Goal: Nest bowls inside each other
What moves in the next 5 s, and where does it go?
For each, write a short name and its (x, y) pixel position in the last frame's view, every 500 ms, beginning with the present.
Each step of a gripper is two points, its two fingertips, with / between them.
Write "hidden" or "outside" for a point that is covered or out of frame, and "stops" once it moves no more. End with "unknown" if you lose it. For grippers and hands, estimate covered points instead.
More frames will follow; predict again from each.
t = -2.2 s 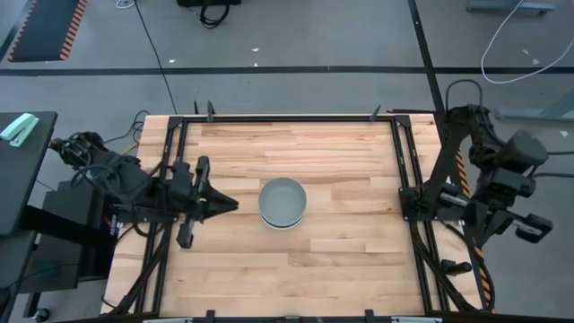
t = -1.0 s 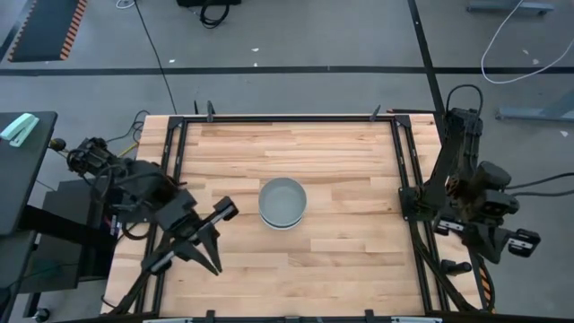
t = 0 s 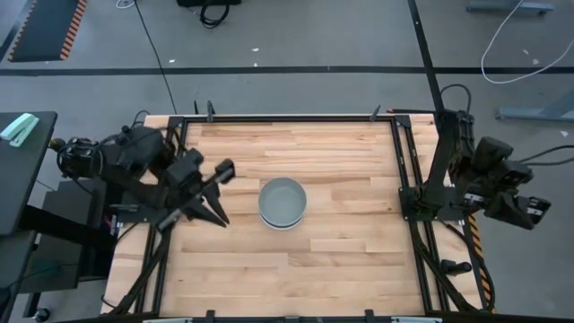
robot's left gripper: (228, 224)/(226, 226) (182, 189)/(179, 192) (170, 189)/(168, 191) (176, 201)/(175, 202) (141, 198)/(139, 200) (120, 198)/(118, 200) (107, 199)/(105, 201) (109, 203)/(108, 205) (113, 207)/(111, 209) (120, 207)/(118, 209) (136, 212)/(134, 213)
robot's right gripper: (533, 230)/(532, 230) (520, 236)/(519, 236) (513, 236)/(512, 236) (512, 246)/(511, 246) (507, 241)/(506, 241) (503, 227)/(502, 227) (507, 213)/(505, 213) (509, 197)/(507, 197) (511, 183)/(510, 183) (501, 190)/(500, 189) (493, 202)/(492, 202)

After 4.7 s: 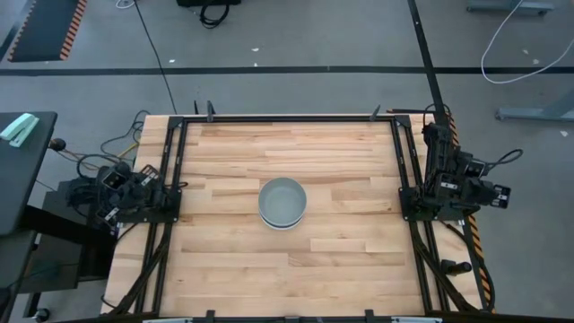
robot's left gripper: (122, 207)/(120, 209) (145, 224)/(144, 224) (169, 231)/(167, 232) (180, 231)/(178, 233) (192, 232)/(190, 234) (198, 233)/(196, 235) stops
robot's right gripper: (496, 195)/(494, 195) (485, 224)/(484, 224) (439, 245)/(438, 245) (380, 222)/(379, 221) (360, 200)/(360, 199) (356, 196)/(356, 195) stops

